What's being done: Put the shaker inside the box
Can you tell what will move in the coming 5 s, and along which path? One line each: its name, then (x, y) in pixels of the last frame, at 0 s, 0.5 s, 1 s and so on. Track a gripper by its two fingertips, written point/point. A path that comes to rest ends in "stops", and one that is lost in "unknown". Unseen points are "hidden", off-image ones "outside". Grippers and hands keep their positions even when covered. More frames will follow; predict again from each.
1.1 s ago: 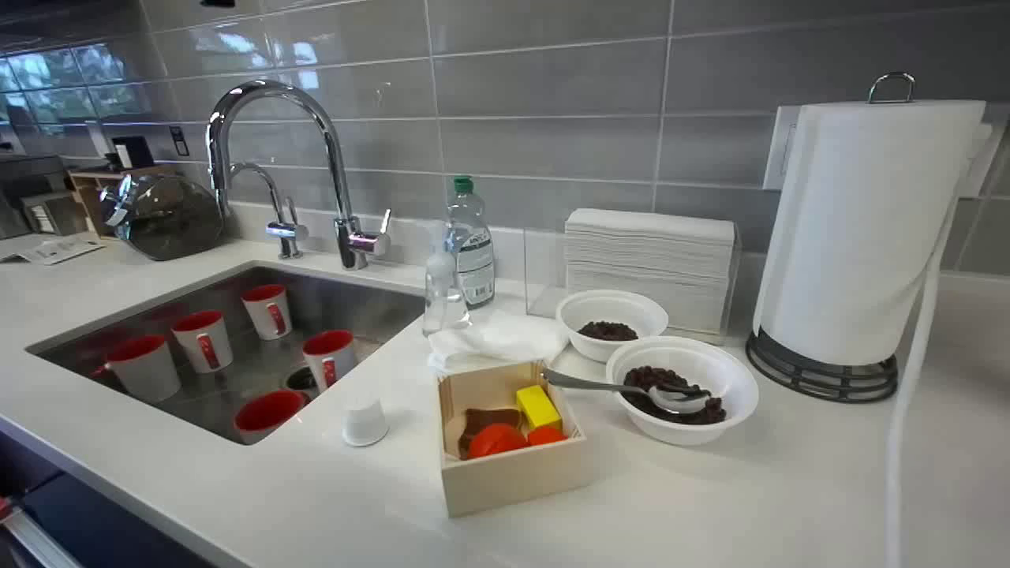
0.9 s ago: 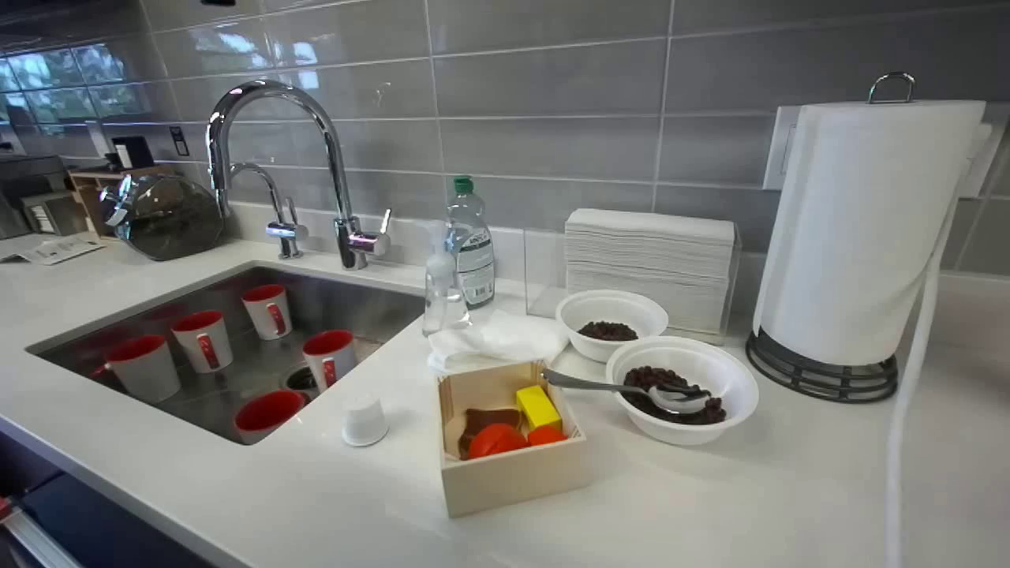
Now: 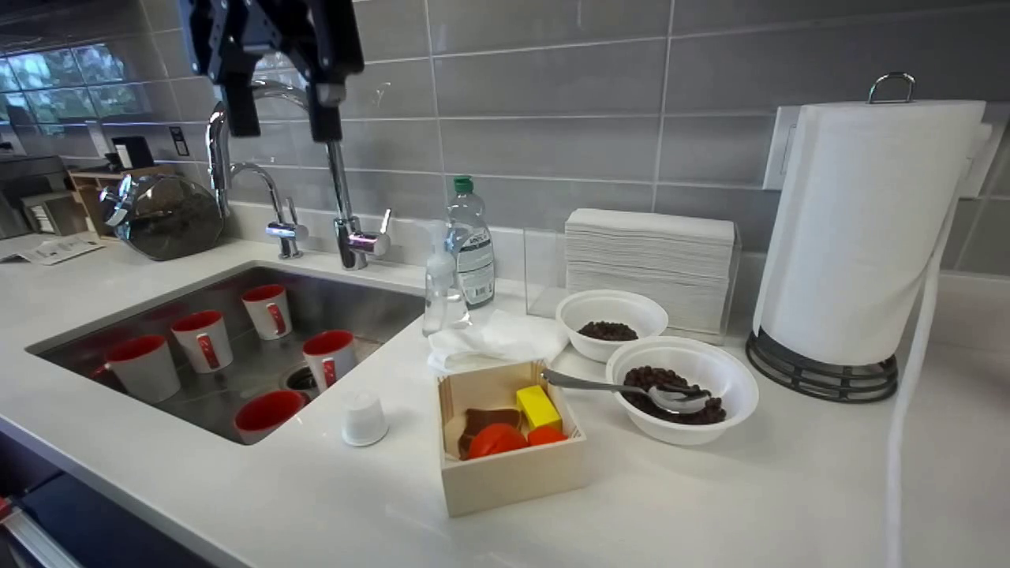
small white shaker: (365, 418) (365, 418) (365, 418) (365, 418) (365, 418) (364, 418) (359, 417) (343, 417) (347, 375) (394, 336) (427, 345)
gripper: (325, 144)/(250, 139) (346, 259)/(284, 243) (381, 322)/(326, 302) (373, 387)/(321, 363) (376, 418)/(326, 392) (390, 416)/(345, 390) (381, 420)/(343, 397) (362, 424)/(341, 411) (355, 384)/(332, 371) (408, 341)/(387, 324) (462, 339)/(445, 320)

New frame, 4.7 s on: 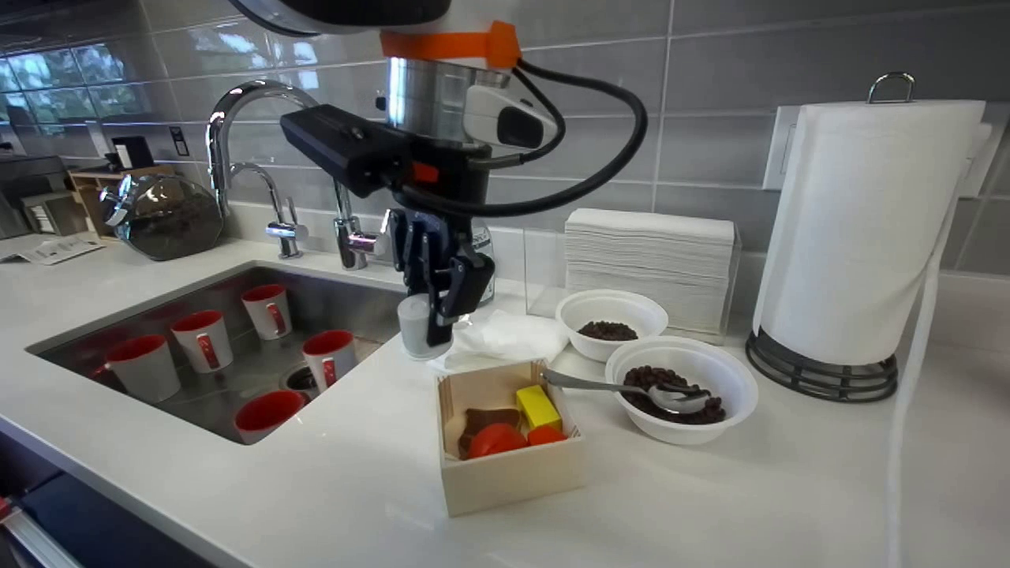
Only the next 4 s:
small white shaker: (423, 327) (430, 360) (438, 390) (457, 389) (473, 387) (485, 383) (497, 383) (502, 391) (506, 400)
gripper: (438, 341)/(419, 321) (460, 353)/(445, 335) (445, 404)/(434, 386) (468, 402)/(458, 383) (483, 400)/(472, 379) (495, 398)/(484, 375) (507, 396)/(496, 374) (508, 408)/(492, 379) (526, 387)/(495, 341)

